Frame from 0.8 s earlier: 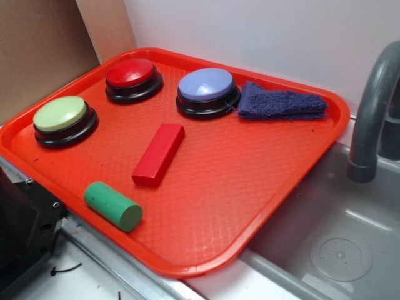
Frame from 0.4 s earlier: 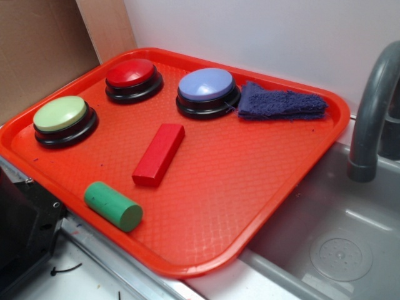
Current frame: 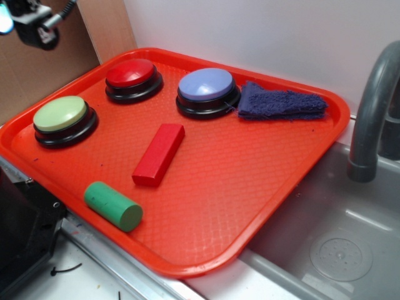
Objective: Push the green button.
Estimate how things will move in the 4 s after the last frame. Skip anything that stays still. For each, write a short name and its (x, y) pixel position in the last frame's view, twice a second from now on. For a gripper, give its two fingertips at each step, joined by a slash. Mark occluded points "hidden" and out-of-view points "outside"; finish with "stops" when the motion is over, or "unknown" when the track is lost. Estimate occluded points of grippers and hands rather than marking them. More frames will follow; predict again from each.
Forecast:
robot's right gripper: (10, 32)/(48, 43) (37, 85)/(66, 101) (47, 101)/(73, 118) (38, 53)/(66, 70) (37, 64)/(62, 79) (51, 99)/(76, 116) (42, 64)/(68, 82) (35, 33)/(63, 51) (29, 22)/(58, 38)

